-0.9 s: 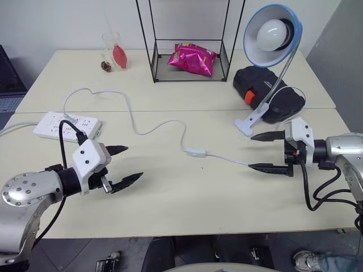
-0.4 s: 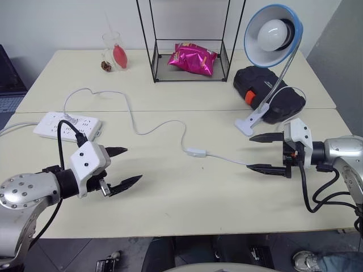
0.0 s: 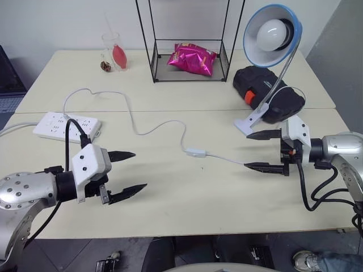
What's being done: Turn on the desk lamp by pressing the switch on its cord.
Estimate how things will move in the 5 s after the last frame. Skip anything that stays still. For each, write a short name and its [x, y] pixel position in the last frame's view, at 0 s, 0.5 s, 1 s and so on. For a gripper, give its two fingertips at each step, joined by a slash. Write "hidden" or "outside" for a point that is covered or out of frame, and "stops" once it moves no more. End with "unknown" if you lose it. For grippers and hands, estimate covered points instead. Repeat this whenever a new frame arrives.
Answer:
white inline cord switch: [196, 152] [196, 152] [196, 152] [196, 152] [196, 154] [195, 156] [190, 155] [189, 155] [190, 155] [190, 156] [187, 150]
left gripper: [136, 155]/[147, 184] [145, 159]/[154, 192] [145, 167]/[153, 199] [144, 168]/[152, 200] [145, 155]/[156, 185] [157, 143]/[168, 173] [176, 137]/[183, 166] [185, 142]/[190, 167] [188, 149]/[190, 161] [186, 154]/[187, 163] [172, 150]/[176, 167]
right gripper: [246, 137]/[243, 164] [223, 137]/[219, 161] [210, 142]/[205, 164] [202, 147]/[198, 163] [202, 151]/[199, 161] [200, 153]/[198, 162] [196, 152]/[194, 162] [195, 152]/[192, 161] [196, 152]/[193, 161] [195, 152]/[193, 161] [192, 147]/[190, 155]

